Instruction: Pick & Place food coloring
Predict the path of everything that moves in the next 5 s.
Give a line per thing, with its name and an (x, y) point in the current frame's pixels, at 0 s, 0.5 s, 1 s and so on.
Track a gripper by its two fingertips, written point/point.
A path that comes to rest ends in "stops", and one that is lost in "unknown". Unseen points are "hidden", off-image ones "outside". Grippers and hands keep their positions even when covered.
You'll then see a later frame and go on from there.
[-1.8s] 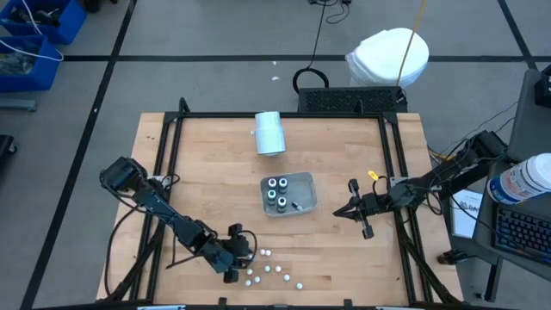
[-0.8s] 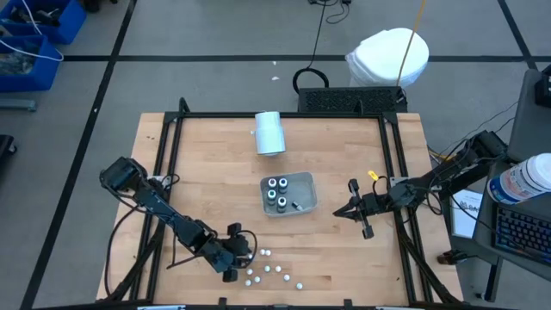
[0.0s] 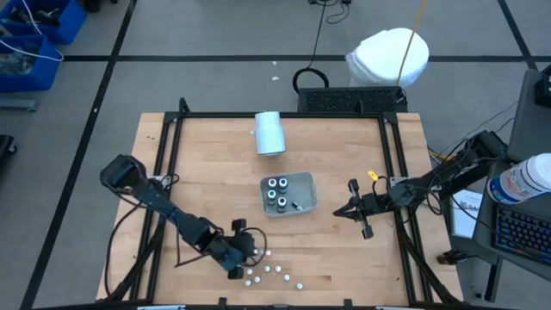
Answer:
small white-capped food coloring bottle: (256, 252) (285, 229) hidden hidden hidden hidden hidden hidden hidden hidden hidden
robot's left gripper: (257, 250)/(257, 253) (286, 230)/(286, 235) (304, 186)/(304, 190) (309, 186)/(309, 190) (306, 191)/(304, 194) (305, 190)/(304, 193) (306, 187)/(305, 191) (310, 179)/(311, 183) (305, 186)/(308, 189) (303, 186)/(306, 189) (303, 190)/(306, 193)

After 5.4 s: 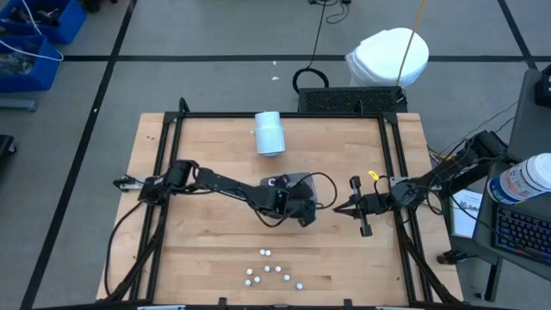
robot's left gripper: (304, 192)/(306, 195) (308, 199)/(308, 203) (305, 193)/(305, 197) (307, 194)/(307, 198) (307, 193)/(308, 201) (293, 184)/(294, 194) (237, 223)/(237, 223) (241, 202)/(241, 202) (241, 196)/(241, 197) (242, 192)/(242, 192) (242, 191)/(242, 192)
robot's right gripper: (333, 210)/(333, 210) (333, 210)/(333, 210) (333, 210)/(333, 210) (333, 210)/(333, 210) (333, 210)/(333, 210) (334, 210)/(334, 209) (341, 226)/(341, 226) (329, 215)/(329, 215) (306, 247)/(306, 247) (297, 293)/(296, 291) (304, 296)/(298, 283)

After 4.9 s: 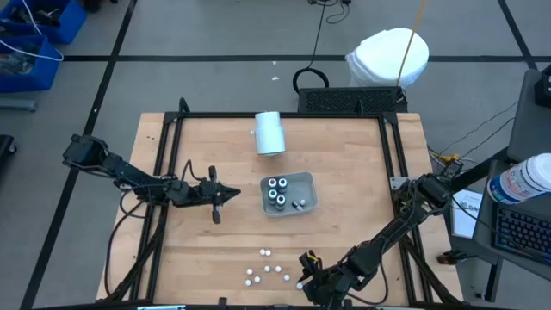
small white-capped food coloring bottle: (300, 286) (300, 286) (300, 286) (300, 286) (300, 256) (301, 221) (299, 192) (292, 188) stops
robot's right gripper: (305, 293)/(299, 281) (301, 293)/(296, 282) (299, 295)/(294, 284) (297, 291)/(294, 283) (298, 288)/(296, 284) (300, 229)/(300, 225) (297, 191)/(298, 188) (291, 189)/(292, 186) (291, 192)/(291, 189) (290, 192)/(292, 186) (299, 186)/(300, 179)

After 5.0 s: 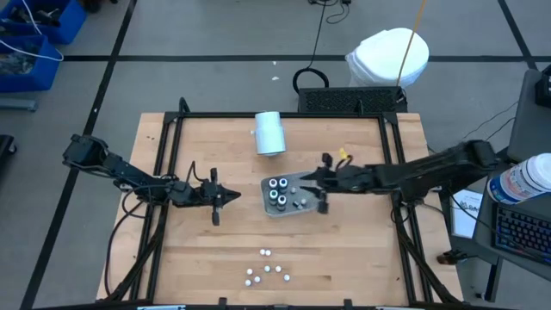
robot's left gripper: (242, 195)/(242, 195) (241, 197)/(241, 198) (236, 223)/(237, 223) (237, 276)/(237, 276) (243, 290)/(243, 291) (247, 280)/(249, 286) (248, 276)/(252, 288) (248, 278)/(251, 287) (250, 284)/(252, 290) (251, 280)/(254, 290) (248, 281)/(252, 296)
robot's right gripper: (299, 186)/(300, 179) (323, 200)/(323, 200) (326, 204)/(326, 204) stops

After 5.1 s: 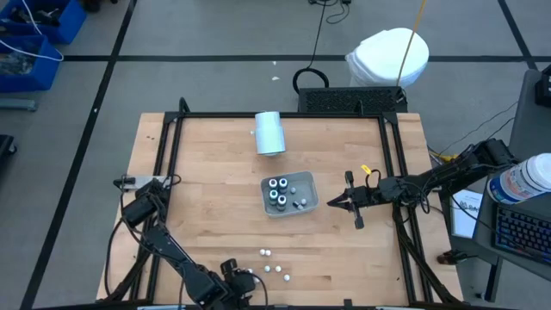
robot's left gripper: (249, 281)/(252, 296) (251, 279)/(255, 294) (253, 275)/(256, 291) (254, 275)/(257, 291) (254, 276)/(256, 292) (254, 276)/(256, 292) (254, 279)/(256, 292) (254, 283)/(255, 289) (253, 288)/(253, 293) (290, 225)/(290, 229) (307, 189)/(308, 193)

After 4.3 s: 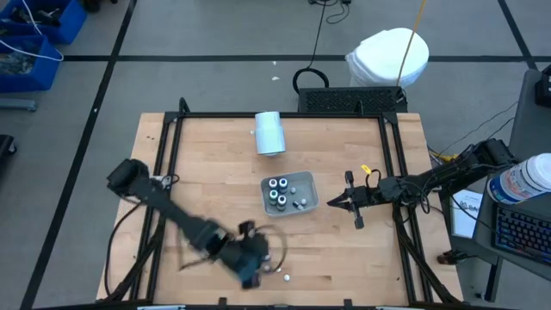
robot's left gripper: (269, 254)/(270, 258) (307, 190)/(308, 194) (307, 184)/(307, 188) (308, 185)/(309, 188) (307, 185)/(308, 190) (308, 188)/(309, 194) (277, 197)/(277, 205) (249, 265)/(249, 266) (256, 255)/(256, 255) (250, 251)/(250, 252) (250, 252)/(249, 252)
robot's right gripper: (326, 203)/(326, 203) (326, 204)/(326, 204) (327, 204)/(327, 204) (327, 204)/(327, 204) (327, 203)/(327, 203) (327, 203)/(327, 203) (328, 209)/(328, 209) (333, 221)/(333, 221) (324, 237)/(324, 237) (293, 270)/(293, 270) (288, 286)/(285, 274)

